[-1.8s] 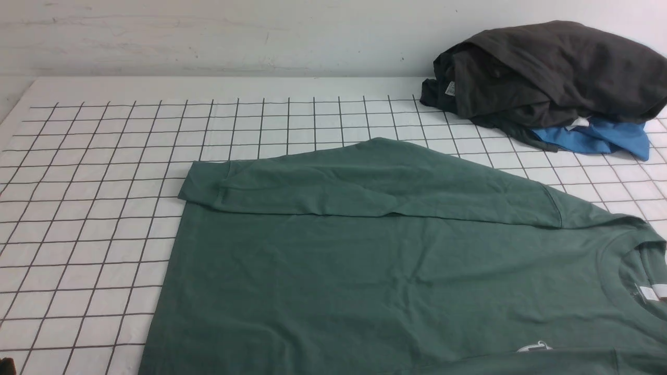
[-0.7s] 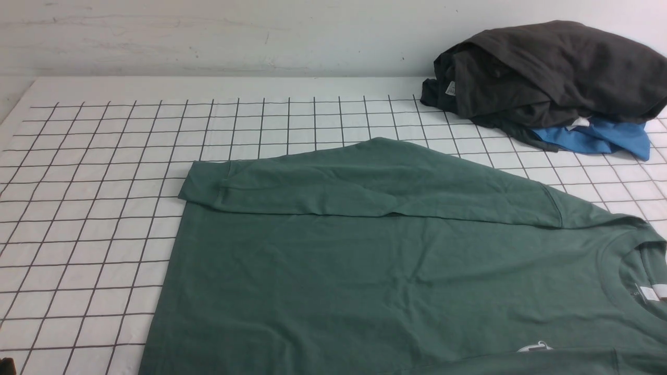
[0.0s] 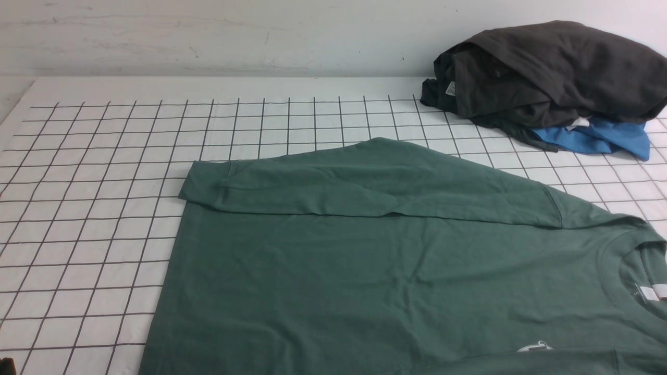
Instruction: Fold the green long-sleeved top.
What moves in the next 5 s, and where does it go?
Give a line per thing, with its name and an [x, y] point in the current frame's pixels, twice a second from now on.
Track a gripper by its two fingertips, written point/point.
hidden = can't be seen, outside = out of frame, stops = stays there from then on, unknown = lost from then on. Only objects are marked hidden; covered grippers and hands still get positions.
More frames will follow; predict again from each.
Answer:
robot's left gripper: [6, 374]/[6, 374] [6, 374]/[6, 374] [54, 348]/[54, 348] [51, 333]/[51, 333] [47, 366]/[48, 366] outside outside outside [203, 215]/[205, 217] [214, 245]/[217, 248] [176, 193]/[209, 204]
robot's right gripper: outside outside outside outside outside [619, 344]/[619, 344] [623, 351]/[623, 351] [621, 338]/[621, 338] [624, 325]/[624, 325] [632, 329]/[632, 329] [601, 282]/[601, 282]

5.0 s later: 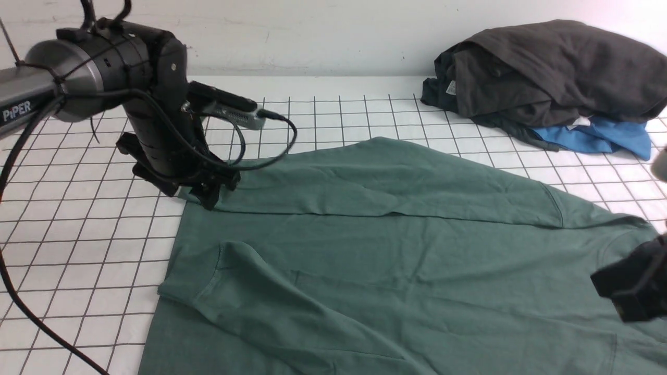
green long-sleeved top: [394, 272] [394, 272] [394, 272] [393, 272] [392, 274] [392, 274] [392, 274] [389, 274] [390, 279] [394, 286] [394, 286]
robot's left gripper: [176, 193]/[209, 204] [175, 190]/[205, 194] [200, 186]/[202, 187] [182, 175]/[185, 176] [177, 198]/[186, 200] [174, 176]/[200, 180] [188, 188]/[189, 188] [185, 127]/[186, 127] [148, 259]/[149, 259] [141, 323]/[169, 327] outside
robot's right gripper: [601, 282]/[601, 282] [554, 234]/[554, 234] [550, 239]/[550, 239] [549, 242]/[549, 242] [543, 251]/[543, 251] [545, 241]/[545, 241] [545, 240]/[545, 240] [550, 231]/[550, 231] [558, 225]/[558, 225] [536, 323]/[536, 323] [566, 370]/[566, 370]

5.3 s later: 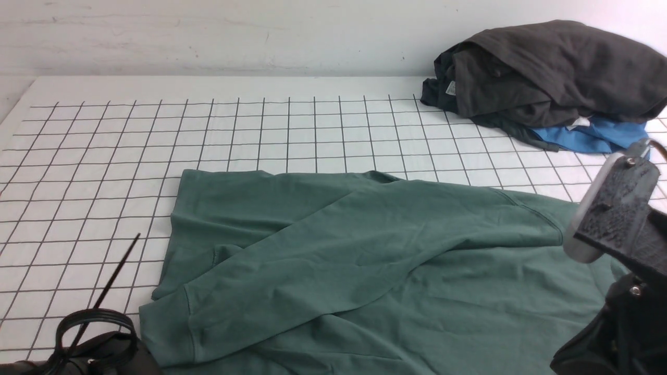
green long-sleeved top: [394, 286] [394, 286] [394, 286] [394, 286] [394, 286] [392, 285] [392, 285] [392, 285] [386, 275] [366, 248] [382, 227]
robot's left gripper: outside outside outside outside outside outside outside outside [112, 363]/[113, 365] [148, 197]/[149, 199] [182, 161]/[183, 162]
robot's right gripper: [567, 370]/[567, 370] [567, 370]/[567, 370] [568, 369]/[568, 369] [568, 369]/[568, 369] [575, 362]/[575, 361] outside outside outside [571, 315]/[572, 312] [534, 210]/[534, 208] [504, 188]/[505, 186]

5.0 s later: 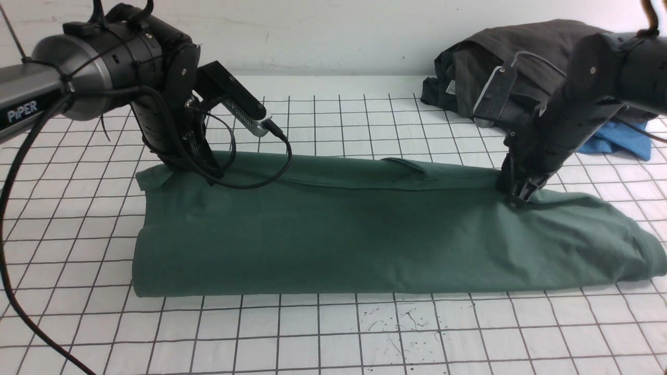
green long-sleeved top: [381, 227] [385, 229] [385, 228] [384, 226] [384, 224] [384, 224] [384, 224] [384, 224] [397, 219] [451, 196] [378, 219]
robot's left gripper: [180, 162]/[181, 163] [182, 150]/[195, 163] [165, 138]/[191, 155] [161, 147]/[188, 162] [162, 150]/[189, 165] [171, 171]/[180, 176] [235, 177]/[235, 177] [237, 178]/[237, 178] [217, 160]/[217, 160] [85, 43]/[85, 43] outside
robot's right gripper: [506, 189]/[507, 187] [493, 191]/[498, 183] [468, 193]/[480, 178] [399, 204]/[400, 203] [445, 145]/[445, 145] [636, 140]/[636, 140] [641, 237]/outside [612, 253]/[657, 259] [654, 221]/[657, 221] [637, 37]/[641, 37] [321, 148]/[323, 146]

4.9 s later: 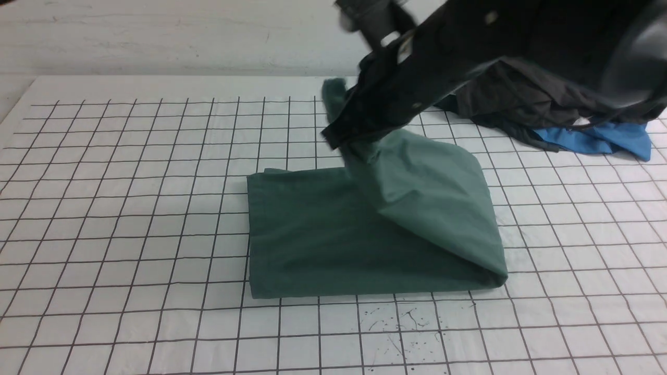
green long-sleeved top: [380, 217] [367, 230] [366, 231] [364, 230] [349, 218] [366, 220] [371, 210] [359, 228] stops
robot's right gripper: [344, 131]/[346, 129] [248, 172]/[277, 158] [289, 252]/[301, 244] [288, 183]/[288, 182] [330, 132]/[331, 131] [388, 95]/[389, 95] [289, 135]/[290, 135] [229, 237]/[245, 231] [312, 152]/[324, 145] [345, 191]/[345, 191] outside

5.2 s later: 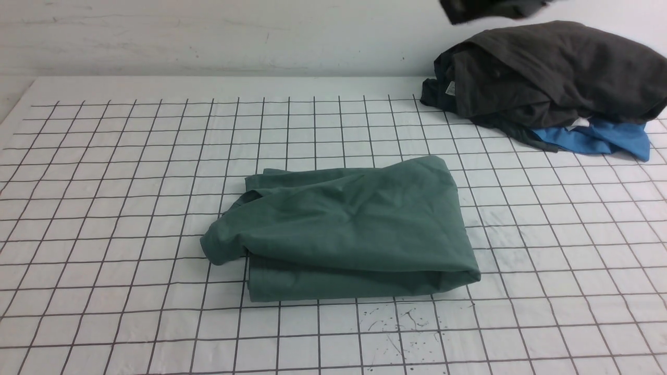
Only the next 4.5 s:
robot's left gripper: outside outside outside outside outside outside outside outside outside [6, 374]/[6, 374]
robot's right gripper: [464, 15]/[464, 15] [620, 156]/[620, 156] outside outside outside outside outside stops

